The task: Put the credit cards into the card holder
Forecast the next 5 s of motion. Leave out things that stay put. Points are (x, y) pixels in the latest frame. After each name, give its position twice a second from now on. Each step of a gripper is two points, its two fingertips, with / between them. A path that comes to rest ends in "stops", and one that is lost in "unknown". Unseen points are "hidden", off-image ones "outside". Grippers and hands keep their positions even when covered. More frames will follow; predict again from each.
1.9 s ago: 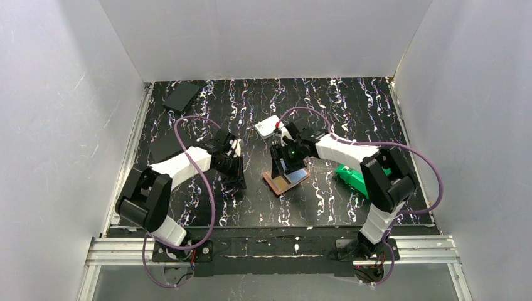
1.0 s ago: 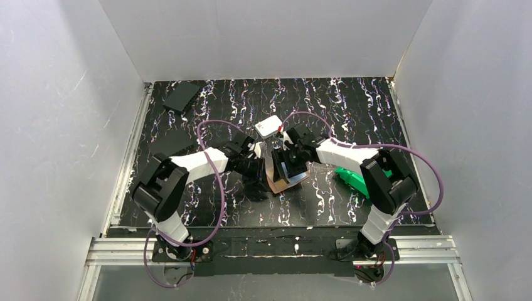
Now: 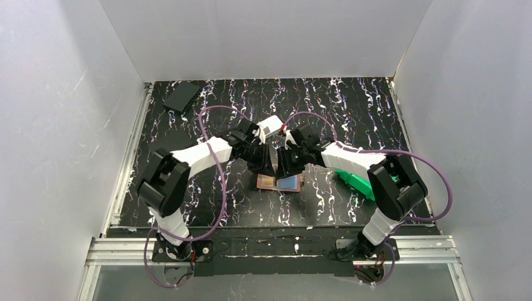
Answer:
brown card holder with clear sleeves: (279, 180) (279, 179) (279, 179) (282, 178) (285, 176) (288, 177) stops
robot's left gripper: (273, 175)/(275, 175) (269, 182)/(270, 181) (270, 181)/(271, 181) (270, 181)/(270, 181) (268, 181)/(273, 179) (278, 178)/(282, 177) (298, 173)/(299, 173) (293, 176)/(294, 176) (286, 177)/(286, 178) stops
robot's right gripper: (276, 177)/(281, 176) (291, 180)/(295, 179) (279, 173)/(284, 172) (285, 176)/(288, 176) (290, 177)/(299, 176) (299, 178)/(303, 179) (304, 180)/(304, 180) (305, 179)/(305, 179) (305, 180)/(307, 180) (292, 173)/(298, 174) (292, 177)/(292, 177)

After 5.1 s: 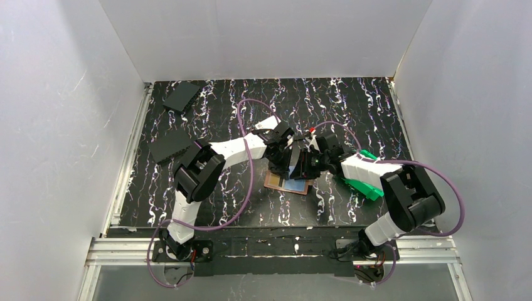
robot's left gripper: (286, 178)/(288, 178) (283, 179)/(287, 179) (277, 177)/(286, 178) (272, 164)/(288, 164) (267, 154)/(284, 158) (264, 159)/(281, 164) stops
robot's right gripper: (291, 177)/(294, 177) (295, 178)/(295, 178) (299, 178)/(299, 178) (307, 175)/(314, 175) (343, 147)/(363, 157) (343, 155)/(359, 168) (341, 153)/(356, 167) (340, 152)/(353, 165) (343, 152)/(352, 161) (347, 157)/(349, 160) (350, 159)/(351, 159)

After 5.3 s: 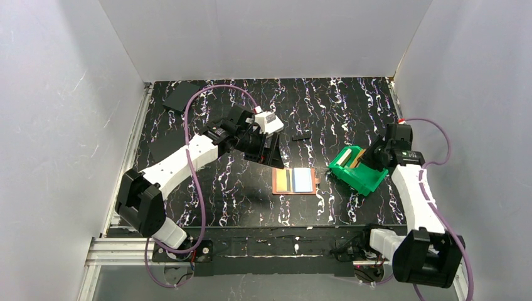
orange credit card with black stripe: (357, 158) (326, 138) (291, 140) (280, 150) (281, 164) (283, 178) (285, 180) (286, 180) (289, 178) (289, 178) (285, 184)
robot's left gripper: (267, 163)/(283, 166) (266, 158)/(277, 151) (266, 141)/(269, 136) (275, 142)/(276, 141) (271, 154)/(272, 154) (275, 179)/(275, 179) (284, 180)/(284, 180) (286, 180)/(287, 180) (287, 180)/(288, 180) (290, 176)/(291, 176) (285, 184)/(286, 184)
robot's right gripper: (360, 159)/(360, 159) (288, 146)/(288, 146) (280, 140)/(280, 140) (280, 140)/(280, 140) (289, 149)/(296, 150) (299, 173)/(300, 173) (308, 179)/(308, 179) stops

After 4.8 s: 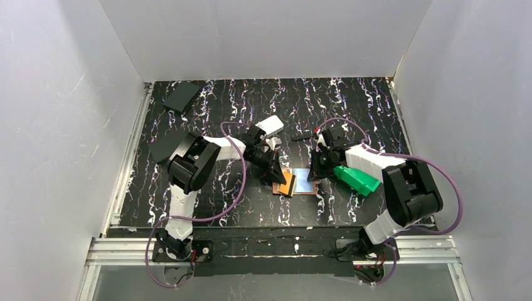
orange credit card with black stripe: (286, 184) (285, 185) (285, 183) (288, 179) (291, 178) (292, 178) (294, 179) (295, 179) (298, 180) (302, 180) (303, 180)
robot's left gripper: (286, 184)/(286, 183) (284, 185)/(284, 185) (285, 183)/(286, 183) (288, 180)/(288, 180) (291, 178)/(291, 178) (292, 178)/(293, 178) (294, 180)/(297, 178) (285, 179)/(295, 176) (293, 182)/(295, 182) (297, 181)/(299, 180) (297, 182)/(304, 180)

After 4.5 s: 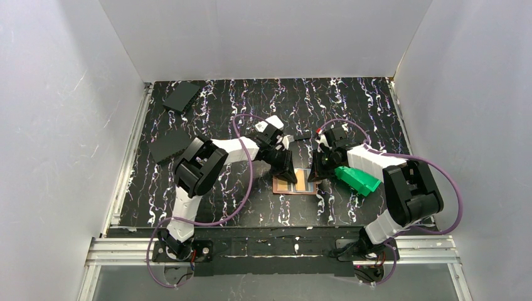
orange credit card with black stripe: (302, 180) (303, 180) (304, 180) (305, 180) (305, 180) (305, 180) (305, 180) (303, 180) (298, 179) (294, 179) (290, 178)
robot's left gripper: (296, 182)/(298, 182) (297, 181)/(303, 180) (296, 182)/(303, 180) (298, 180)/(305, 179) (301, 176)/(304, 175) (302, 179)/(302, 179) (299, 181)/(300, 181) (299, 181)/(300, 181) (293, 180)/(295, 179) (266, 169)/(270, 168) (270, 156)/(277, 156)
robot's right gripper: (309, 180)/(309, 180) (312, 180)/(312, 180) (316, 179)/(317, 179) (310, 179)/(311, 179) (313, 175)/(317, 176) (311, 174)/(316, 176) (310, 177)/(316, 178) (307, 176)/(313, 178) (300, 173)/(305, 175) (282, 172)/(289, 174) (331, 146)/(346, 154)

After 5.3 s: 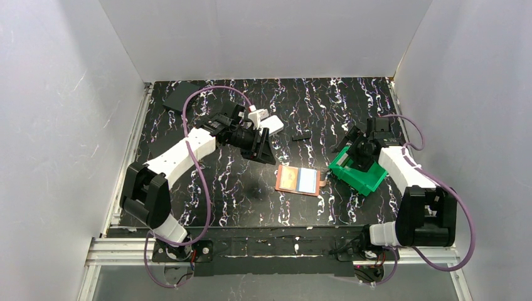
green plastic bin: (359, 170) (358, 170) (355, 170) (353, 168) (351, 164) stops
orange credit card: (344, 158) (343, 158) (341, 157) (342, 153) (344, 148) (340, 148) (307, 174) (302, 179) stops
robot's left gripper: (267, 162)/(275, 163) (267, 162)/(275, 163) (267, 163)/(275, 163) (267, 163)/(275, 164) (267, 163)/(275, 164) (269, 166)/(277, 166) (284, 177)/(287, 177) (284, 181)/(286, 180) (284, 182)/(285, 181) (282, 184)/(283, 183) (280, 185)/(281, 185)
robot's right gripper: (334, 151)/(351, 165) (332, 151)/(346, 164) (335, 151)/(343, 158) (338, 152)/(341, 155) (342, 154)/(342, 154) (330, 133)/(330, 133) (305, 178)/(305, 178) (304, 179)/(304, 179) (306, 182)/(306, 182) (306, 184)/(306, 184) (301, 179)/(301, 179)

